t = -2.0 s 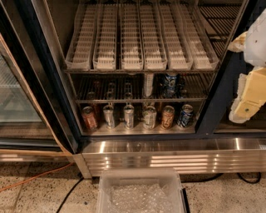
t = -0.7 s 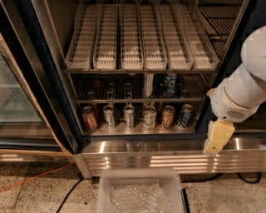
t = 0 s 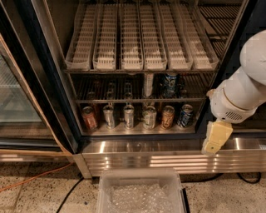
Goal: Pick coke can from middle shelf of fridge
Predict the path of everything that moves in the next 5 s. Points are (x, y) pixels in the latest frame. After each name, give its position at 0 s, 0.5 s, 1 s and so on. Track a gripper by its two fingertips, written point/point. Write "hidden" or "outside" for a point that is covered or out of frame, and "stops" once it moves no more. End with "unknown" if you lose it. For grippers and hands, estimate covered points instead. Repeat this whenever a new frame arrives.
robot gripper with yellow fingers: (207, 154)/(207, 94) (200, 147)/(209, 91) (194, 139)/(209, 89) (190, 135)/(208, 89) (185, 134)/(206, 92) (182, 126)/(209, 92) (180, 119)/(213, 90) (176, 115)/(215, 89) (174, 114)/(215, 89) (173, 112)/(215, 89) (169, 107)/(214, 85)

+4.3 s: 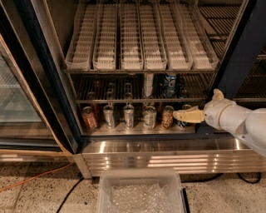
robot gripper with yellow fingers: (174, 114)/(216, 90) (170, 109)/(215, 86) (167, 103)/(214, 83) (165, 99)/(213, 80) (165, 98)/(214, 80) (172, 92)/(201, 82) (173, 90)/(196, 82) (171, 90)/(197, 81) (170, 89)/(198, 80) (170, 89)/(199, 80) (173, 88)/(202, 79)

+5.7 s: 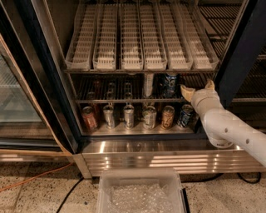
robot gripper with yellow fingers: (182, 86)/(209, 79) (182, 84)/(209, 78) (182, 80)/(209, 76) (184, 77)/(210, 73) (185, 74)/(211, 72) (183, 72)/(209, 70) (184, 70)/(209, 68) (181, 69)/(207, 67) (176, 67)/(201, 64) (175, 64)/(200, 62) (174, 62)/(198, 59)

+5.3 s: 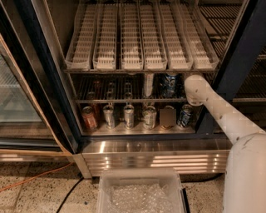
robot gripper with yellow fingers: (174, 60)/(197, 57) (174, 59)/(198, 57) (175, 59)/(197, 57) (177, 58)/(195, 57) (178, 58)/(194, 57) (178, 58)/(194, 57) (178, 58)/(194, 57) (180, 59)/(196, 57) (181, 59)/(198, 57) (182, 62)/(199, 59) (183, 64)/(201, 62)

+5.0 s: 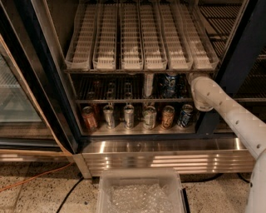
red coke can: hidden hidden (190, 73) (190, 74) (191, 77) (191, 78) (190, 79) (192, 82) (194, 85) (194, 91) (190, 100)
robot gripper with yellow fingers: (183, 64)/(201, 62) (183, 67)/(201, 64) (182, 69)/(201, 67) (182, 71)/(201, 68) (182, 74)/(201, 71) (182, 75)/(202, 71) (181, 76)/(201, 72) (183, 77)/(203, 74) (184, 81)/(205, 77) (184, 87)/(206, 84) (180, 96)/(202, 92)

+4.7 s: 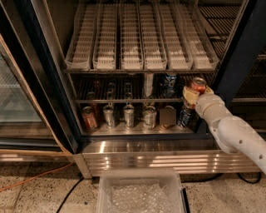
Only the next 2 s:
red coke can: (194, 93) (189, 101) (187, 106) (175, 122) (160, 140)
robot gripper with yellow fingers: (184, 89)/(206, 86) (179, 98)/(201, 93) (176, 103)/(198, 98) (163, 122)/(184, 112) (150, 143)/(168, 129)

